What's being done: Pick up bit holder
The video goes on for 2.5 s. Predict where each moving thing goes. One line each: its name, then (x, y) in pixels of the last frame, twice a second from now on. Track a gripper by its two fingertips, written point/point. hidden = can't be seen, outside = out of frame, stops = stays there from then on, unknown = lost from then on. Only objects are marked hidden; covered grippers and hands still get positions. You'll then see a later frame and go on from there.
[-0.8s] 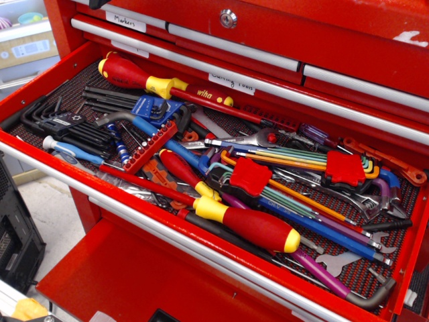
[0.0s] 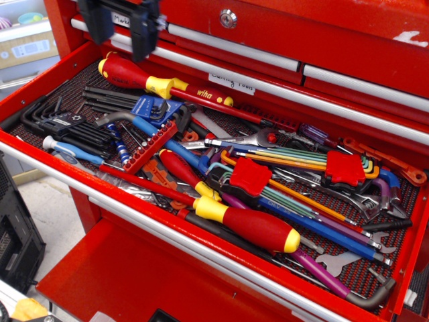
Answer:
red bit holder: (150, 148) (150, 148) (150, 148) (150, 148) (151, 148) (144, 122)
black robot gripper: (100, 43)/(141, 58) (123, 92)/(159, 115) (132, 123)/(164, 147) (134, 142)/(161, 162) (139, 147)/(155, 162) (134, 125)/(145, 137)

